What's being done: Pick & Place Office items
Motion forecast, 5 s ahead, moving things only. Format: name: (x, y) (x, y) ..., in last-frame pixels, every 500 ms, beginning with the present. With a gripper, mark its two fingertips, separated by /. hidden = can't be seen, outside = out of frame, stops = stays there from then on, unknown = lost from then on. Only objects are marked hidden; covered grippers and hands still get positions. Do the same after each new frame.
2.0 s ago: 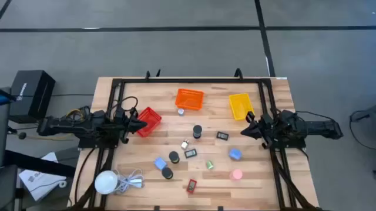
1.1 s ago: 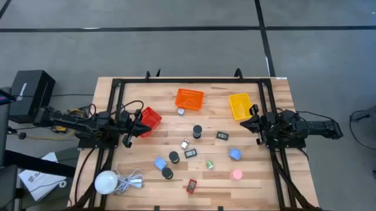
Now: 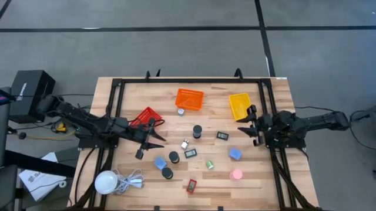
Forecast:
light blue block: (160, 163) (160, 163) (160, 163) (160, 163) (160, 163) (160, 163) (160, 163) (161, 162) (157, 146) (153, 128) (150, 118)
robot's left gripper: (167, 141)/(165, 146) (166, 143)/(163, 149) (160, 149)/(158, 155) (161, 154)/(158, 162) (163, 161)/(158, 171) (164, 159)/(159, 169) (162, 160)/(158, 168) (163, 159)/(159, 167) (155, 129)/(155, 138) (150, 112)/(154, 118) (146, 115)/(151, 120)
robot's right gripper: (236, 128)/(235, 122) (216, 132)/(216, 126) (200, 135)/(199, 128) (198, 133)/(197, 124) stops

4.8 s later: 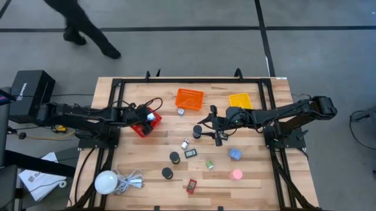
hourglass with blue sand: (197, 132) (197, 132) (197, 132) (197, 132) (197, 132) (198, 132) (198, 132) (198, 132) (197, 117) (198, 98) (185, 101)
robot's left gripper: (147, 115)/(151, 121) (145, 113)/(151, 119) (145, 112)/(151, 118) (155, 107)/(159, 112) (163, 117)/(165, 123) stops
robot's right gripper: (199, 134)/(197, 124) (199, 134)/(198, 124) (199, 134)/(198, 124) (196, 132)/(195, 123) (191, 133)/(191, 124) (193, 135)/(192, 127) (193, 135)/(193, 128) (193, 135)/(193, 128) (191, 122)/(192, 114) (194, 92)/(197, 85) (191, 94)/(193, 90)

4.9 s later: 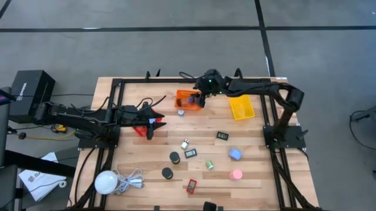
hourglass with blue sand: (185, 101) (183, 101) (182, 101) (182, 101) (182, 101) (182, 101) (182, 101) (183, 102) (184, 103) (188, 106) (190, 109)
orange basket: (189, 100) (185, 100) (183, 100) (183, 100) (183, 100) (183, 100) (184, 101) (184, 101) (185, 102) (189, 105) (191, 109)
small white-topped spool: (181, 113) (181, 114) (180, 115) (180, 115) (180, 115) (180, 115) (180, 115) (180, 115) (181, 116) (181, 118) (181, 121)
robot's right gripper: (191, 94)/(193, 89) (191, 94)/(192, 89) (186, 100)/(187, 90) (185, 100)/(185, 91) (188, 102)/(188, 94) (191, 101)/(190, 94) (197, 107)/(196, 100) (195, 113)/(192, 106) (196, 113)/(195, 110) (202, 116)/(202, 115) (204, 122)/(204, 121)

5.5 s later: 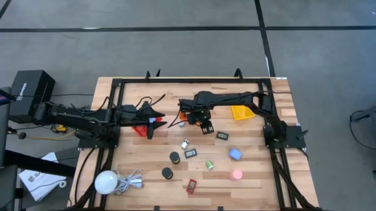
hourglass with blue sand: (193, 113) (193, 113) (193, 113) (193, 113) (193, 114) (194, 115) (196, 114) (202, 110) (202, 110) (200, 109) (199, 106)
robot's right gripper: (205, 126)/(204, 121) (191, 111)/(190, 105) (185, 114)/(185, 106) (186, 112)/(186, 104) (186, 117)/(186, 110) (187, 117)/(187, 111) (188, 115)/(188, 109) (195, 113)/(194, 107) (193, 110)/(193, 103) (188, 112)/(188, 105) (192, 106)/(191, 99)

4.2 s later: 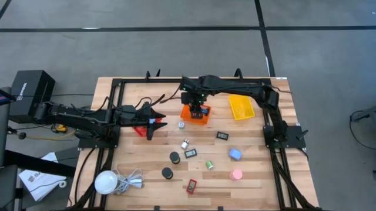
hourglass with blue sand: (200, 110) (200, 108) (199, 105) (197, 107) (194, 112) stops
robot's right gripper: (192, 112)/(192, 105) (190, 111)/(190, 104) (193, 103)/(192, 95) (195, 108)/(195, 101) (189, 113)/(188, 106) (188, 108)/(188, 101) (187, 113)/(187, 105) (183, 106)/(183, 97) (198, 109)/(197, 100) (219, 130)/(219, 121) (226, 146)/(224, 137)

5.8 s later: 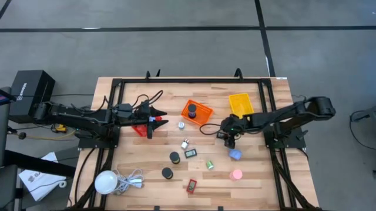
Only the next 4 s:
robot's right gripper: (221, 138)/(223, 130) (221, 138)/(223, 130) (221, 138)/(222, 131) (220, 136)/(220, 131) (228, 121)/(228, 116) (240, 105)/(242, 100) (236, 107)/(239, 103) stops

